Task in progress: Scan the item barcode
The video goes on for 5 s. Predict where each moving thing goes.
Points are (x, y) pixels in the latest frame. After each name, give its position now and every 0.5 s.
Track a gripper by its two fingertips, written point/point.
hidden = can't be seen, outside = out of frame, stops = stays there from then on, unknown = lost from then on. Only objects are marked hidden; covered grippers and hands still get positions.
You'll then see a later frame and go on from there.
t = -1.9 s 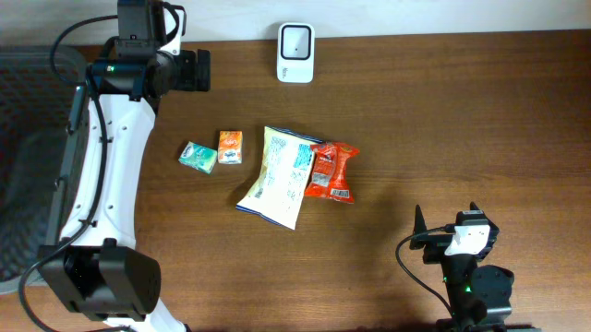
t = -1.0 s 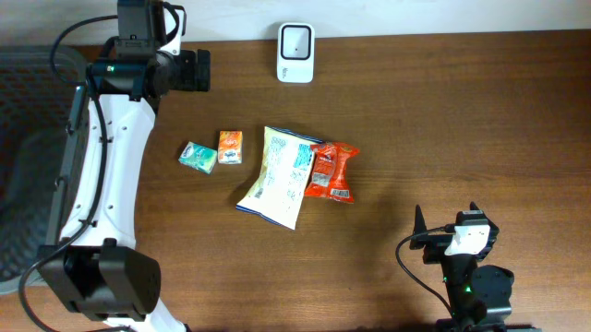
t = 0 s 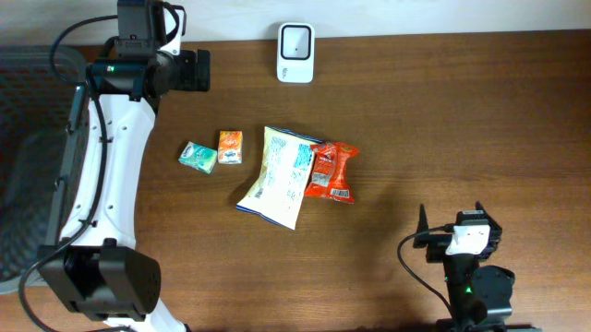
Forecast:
robot's right gripper: (423, 206)/(474, 203) (417, 209)/(467, 201) (411, 211)/(460, 200) (410, 211)/(459, 200) (410, 211)/(459, 200) (410, 211)/(459, 200) (410, 211)/(459, 200) (410, 211)/(459, 200) (410, 211)/(459, 200) (413, 210)/(462, 200) (415, 210)/(464, 201)

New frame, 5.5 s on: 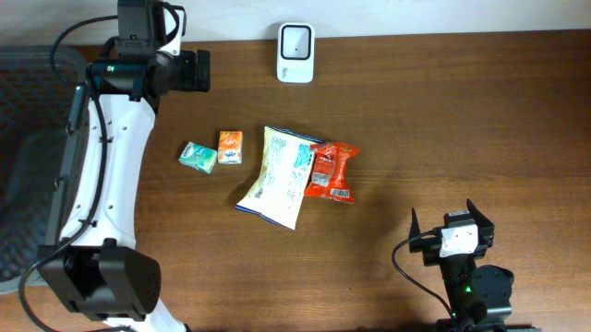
red snack packet: (331, 172) (331, 172) (331, 172) (331, 172) (331, 172) (331, 172) (333, 173) (336, 175) (345, 161) (346, 164) (345, 172)
robot's left gripper: (153, 61)/(204, 65) (153, 61)/(204, 65) (153, 61)/(204, 65) (142, 63)/(193, 65) (126, 65)/(178, 65) stops
robot's right gripper: (415, 210)/(464, 201) (416, 209)/(466, 201) (395, 212)/(440, 195) (355, 161)/(378, 145) (342, 173)/(363, 176) (338, 163)/(358, 169) (334, 161)/(345, 164) (337, 164)/(338, 164) (352, 141)/(352, 141) (363, 156)/(364, 156) (360, 145)/(389, 156)

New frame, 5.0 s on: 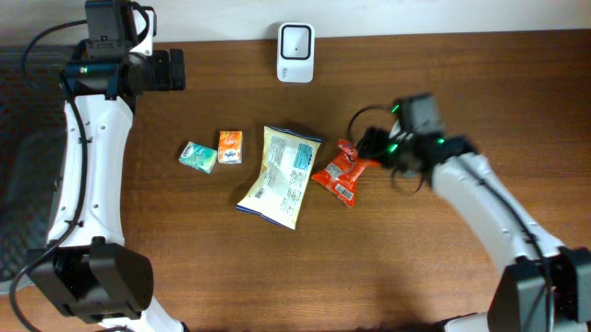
red snack packet: (345, 172) (346, 172) (346, 174) (363, 139) (376, 113) (361, 99) hidden hidden (294, 29) (320, 49) (376, 86)
robot's right gripper: (360, 145)/(389, 156) (348, 149)/(375, 136) (353, 166)/(360, 162) (363, 139)/(364, 140) (395, 103)/(395, 104) (380, 94)/(380, 95) outside (299, 24)/(300, 23) (293, 20)/(293, 20) (287, 21)/(287, 21) (325, 42)/(326, 42)

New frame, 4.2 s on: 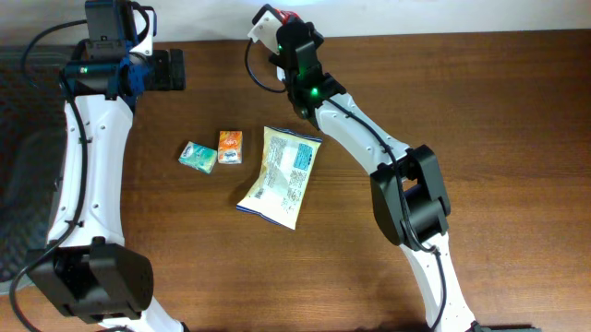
red snack packet: (290, 29) (346, 66) (402, 104) (436, 152) (455, 179) (459, 179) stops
cream and blue snack bag: (281, 177) (281, 177) (281, 177) (281, 177) (281, 177) (281, 177) (281, 178) (293, 172) (310, 160) stops
robot's right gripper: (289, 21)/(289, 21) (295, 19)/(295, 18) (420, 81)/(420, 81) (455, 155)/(455, 155) (467, 176)/(486, 196) (354, 118)/(382, 126) (225, 174)/(251, 171) (255, 198)/(282, 197) (278, 155)/(305, 154) (285, 154)/(308, 151) (292, 154)/(293, 153)

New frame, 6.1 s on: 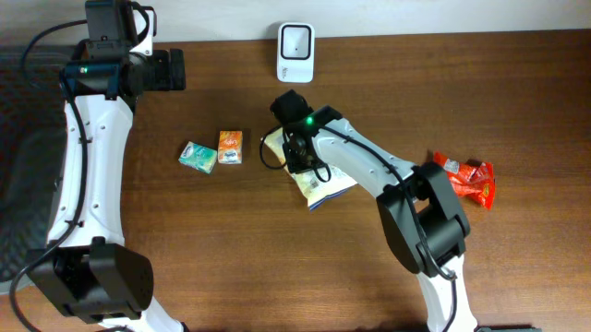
cream and blue snack bag: (310, 162) (305, 167) (299, 172) (308, 178) (315, 181) (315, 181) (334, 157) (327, 157) (320, 157) (320, 153) (344, 153)
robot's right gripper: (303, 164)/(310, 162) (281, 172)/(314, 160) (250, 224)/(277, 211) (326, 170)/(356, 165) (281, 156)/(308, 154) (244, 202)/(275, 197) (319, 178)/(353, 175) (378, 134)/(408, 144) (347, 149)/(360, 156) (347, 158)/(347, 158) (353, 143)/(353, 143)

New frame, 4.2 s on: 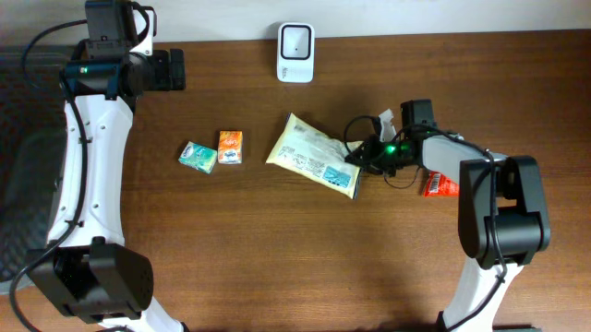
cream and blue snack bag: (317, 157) (322, 150) (340, 160) (333, 175) (324, 176) (311, 174) (319, 160) (332, 155) (331, 170) (326, 175) (324, 171)
robot's right gripper: (348, 160)/(349, 161) (350, 145)/(350, 145) (356, 150)/(356, 150) (359, 164)/(369, 165) (359, 177)/(377, 185) (335, 178)/(335, 178) (342, 144)/(342, 144) (345, 137)/(345, 137) (341, 145)/(351, 147) (350, 147)/(374, 165) (320, 196)/(345, 204)

